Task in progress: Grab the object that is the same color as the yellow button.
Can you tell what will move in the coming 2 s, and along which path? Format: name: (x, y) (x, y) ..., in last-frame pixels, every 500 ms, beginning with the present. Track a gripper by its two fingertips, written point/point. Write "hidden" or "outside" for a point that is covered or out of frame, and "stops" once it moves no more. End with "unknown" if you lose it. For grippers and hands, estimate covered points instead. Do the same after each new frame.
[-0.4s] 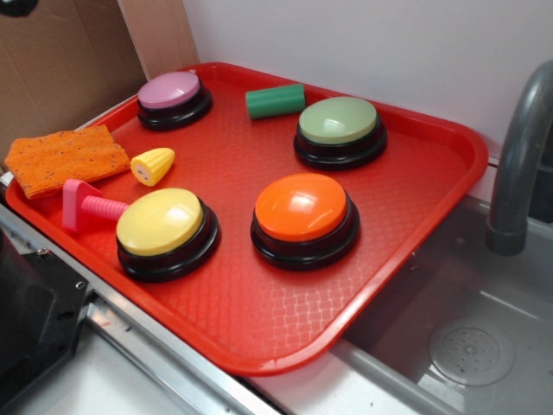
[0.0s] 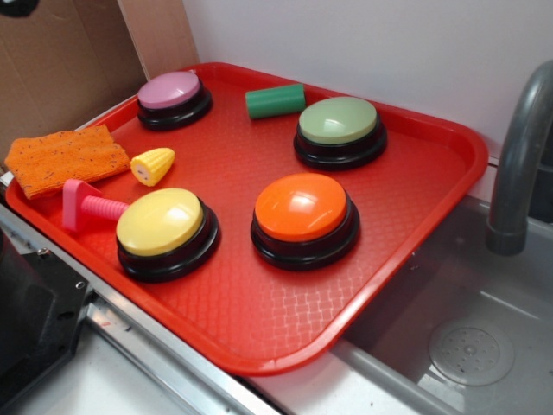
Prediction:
robot's right gripper: outside/(26, 21) (36, 61)/(86, 76) (89, 128)/(141, 133) (124, 179)/(176, 180) (140, 181)/(180, 183)

